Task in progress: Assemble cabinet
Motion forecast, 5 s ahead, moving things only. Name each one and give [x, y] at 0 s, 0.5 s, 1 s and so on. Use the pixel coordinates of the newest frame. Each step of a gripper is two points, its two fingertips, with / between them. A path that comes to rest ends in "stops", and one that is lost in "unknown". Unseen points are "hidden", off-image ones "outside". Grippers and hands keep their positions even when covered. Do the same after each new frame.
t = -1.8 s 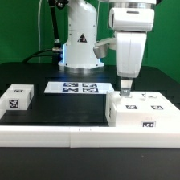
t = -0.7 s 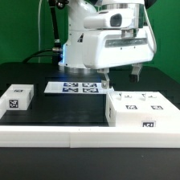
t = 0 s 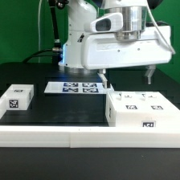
white cabinet body with doors: [142, 111] [142, 111] [142, 111] [142, 111] [142, 111] [142, 111] [142, 111] [141, 110] [142, 109] [142, 102] [141, 101]
gripper: [109, 88]/[143, 85] [108, 94]/[142, 93] [107, 95]/[142, 94] [110, 107]/[143, 107] [111, 108]/[144, 107] [114, 112]/[148, 110] [119, 112]/[142, 111] [128, 111]/[129, 111] [129, 111]/[129, 111] [130, 87]/[130, 87] [130, 86]/[130, 86]

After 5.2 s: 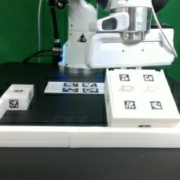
white cabinet body with doors: [140, 101] [139, 96] [139, 95] [139, 94] [139, 93] [139, 95] [141, 98] stops
gripper: [129, 87]/[129, 87] [130, 72]/[130, 72] [131, 70]/[131, 70] [131, 61]/[131, 61] [131, 64]/[131, 64] [131, 61]/[132, 61] [134, 60]/[135, 60] [123, 61]/[146, 60] [106, 62]/[141, 62] [99, 66]/[133, 67] [84, 67]/[118, 67]

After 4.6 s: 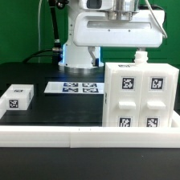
white cabinet top block: [18, 97] [18, 97] [18, 97] [18, 97] [18, 97] [18, 97] [19, 97] [27, 90] [50, 67] [85, 42] [102, 39]
gripper: [99, 66]/[132, 67] [70, 69]/[103, 69] [33, 78]/[66, 77] [10, 81]/[43, 81] [0, 86]/[33, 85] [1, 95]/[34, 95] [7, 96]/[31, 96] [8, 95]/[31, 95] [34, 69]/[57, 69] [73, 42]/[99, 42] [88, 39]/[117, 39]

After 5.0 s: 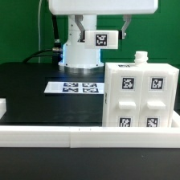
white cabinet top block: [102, 39] [123, 40] [140, 41] [142, 42] [143, 45] [144, 48] stops
gripper: [88, 39]/[117, 39] [102, 39]/[131, 38] [123, 44]/[154, 44] [124, 45]/[155, 45] [122, 52]/[154, 52] [123, 54]/[154, 54] [123, 54]/[154, 54] [117, 53]/[160, 52] [115, 39]/[160, 39] [116, 42]/[161, 41] [120, 47]/[159, 47]

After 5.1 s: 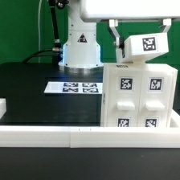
white cabinet body with doors: [139, 98] [139, 98] [139, 98] [138, 98] [136, 98] [136, 98] [139, 98] [147, 98] stops
white cabinet top block: [143, 48] [143, 48] [144, 48] [142, 48] [140, 48] [139, 48] [137, 49] [146, 49] [148, 52] stops
gripper: [123, 48]/[155, 47] [123, 48]/[154, 48] [124, 48]/[156, 48] [124, 48]/[156, 48] [120, 48]/[151, 48] [120, 49]/[153, 47] [122, 51]/[154, 46] [132, 52]/[159, 44] [135, 53]/[158, 41] [129, 49]/[161, 33] [128, 24]/[163, 3]

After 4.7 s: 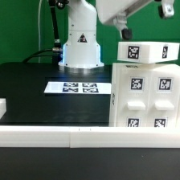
gripper: [129, 36]/[163, 17] [127, 26]/[164, 6] [129, 33]/[175, 18] [127, 38]/[170, 24] [121, 48]/[157, 39] [123, 50]/[160, 44] [129, 54]/[169, 47] [127, 51]/[167, 44] [127, 48]/[167, 46] [130, 57]/[171, 58] [139, 58]/[169, 59]

